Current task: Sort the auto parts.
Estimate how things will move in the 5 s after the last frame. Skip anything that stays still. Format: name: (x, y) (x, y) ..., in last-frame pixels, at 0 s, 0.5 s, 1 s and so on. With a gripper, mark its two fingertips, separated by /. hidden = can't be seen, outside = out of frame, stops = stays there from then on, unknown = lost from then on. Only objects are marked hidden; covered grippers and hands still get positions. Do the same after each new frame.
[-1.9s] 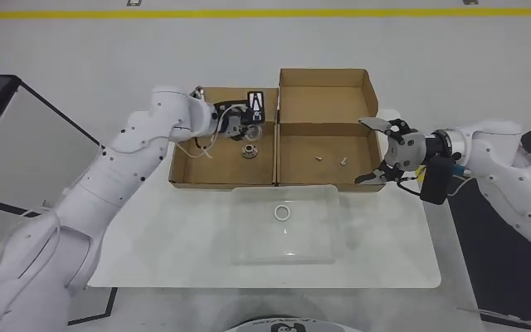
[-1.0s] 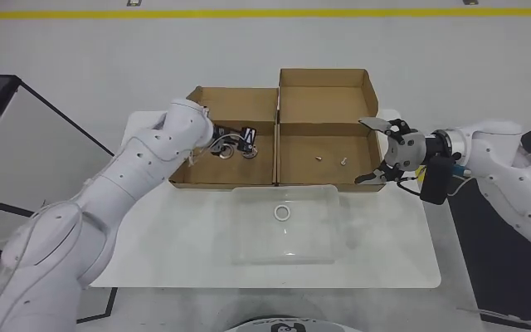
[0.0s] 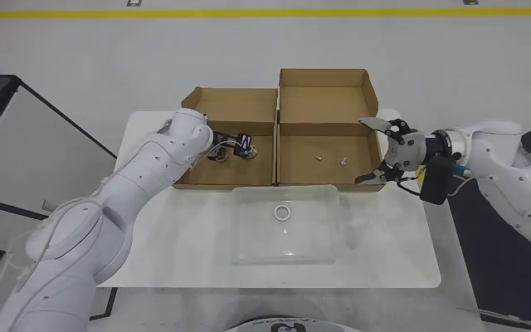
robot's left gripper: (223, 142)/(220, 156) (231, 108)/(224, 151) (241, 98)/(233, 148) (255, 138)/(245, 192) (262, 169)/(247, 222) (268, 178)/(252, 231) (271, 178)/(257, 230) (276, 182)/(262, 235) (283, 187)/(272, 241) (287, 200)/(278, 248) (289, 207)/(287, 227)

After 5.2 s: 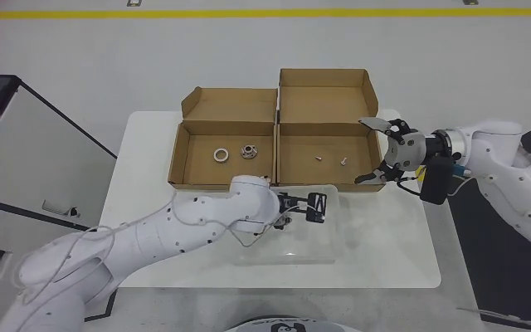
silver metal ring: hidden hidden hidden hidden hidden (281, 218) (281, 221) (280, 221) (280, 215) (282, 197) (277, 180)
robot's left gripper: (290, 202)/(287, 223) (288, 203)/(286, 219) (287, 201)/(284, 219) (289, 194)/(281, 228) (285, 197)/(280, 221) (283, 204)/(279, 223) (282, 206)/(277, 224) (280, 208)/(276, 224) (278, 213)/(278, 213) (282, 189)/(282, 189) (274, 169)/(274, 170)

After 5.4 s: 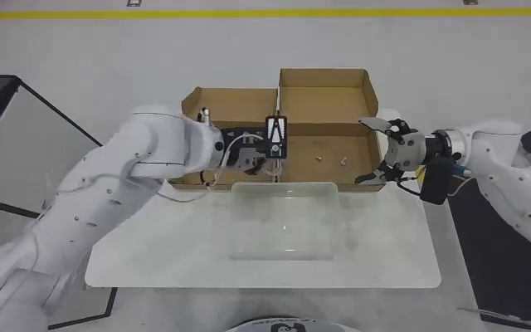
silver metal ring: (273, 167) (271, 174) (261, 182) (247, 178) (234, 171) (224, 166) (212, 159) (153, 138) (134, 131) (170, 144) (166, 141)
robot's left gripper: (275, 155)/(275, 156) (274, 162)/(274, 163) (266, 164)/(266, 166) (241, 167)/(241, 169) (223, 153)/(224, 154) (222, 148)/(222, 149) (207, 140)/(208, 141) (145, 115)/(146, 116) (128, 108)/(128, 109) (163, 121)/(164, 123) (114, 98)/(114, 100)

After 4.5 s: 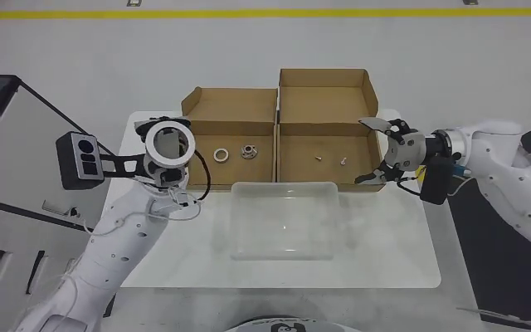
silver metal ring: (170, 144) (166, 141) (162, 137) (142, 128) (142, 128) (181, 108) (233, 105) (261, 106) (257, 130) (250, 145) (238, 160)
robot's left gripper: (163, 121)/(164, 123) (114, 98)/(114, 100) (178, 122)/(178, 123) (136, 104)/(136, 106) (136, 105)/(136, 106) (162, 86)/(163, 88) (231, 91)/(232, 92) (261, 97)/(261, 98) (257, 121)/(257, 122) (253, 139)/(253, 140) (242, 154)/(242, 155)

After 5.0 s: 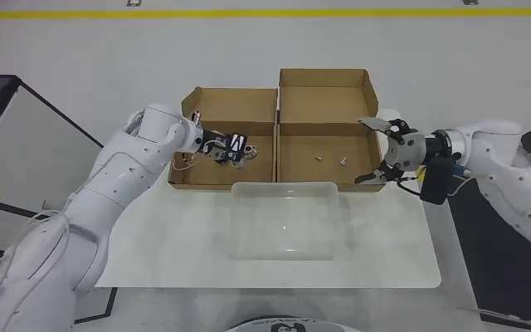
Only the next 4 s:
robot's left gripper: (242, 154)/(242, 155) (247, 160)/(246, 160) (243, 158)/(243, 159) (246, 157)/(241, 167) (249, 126)/(236, 168) (247, 94)/(245, 146) (222, 75)/(231, 139) (190, 81)/(207, 159) (187, 81)/(205, 159)

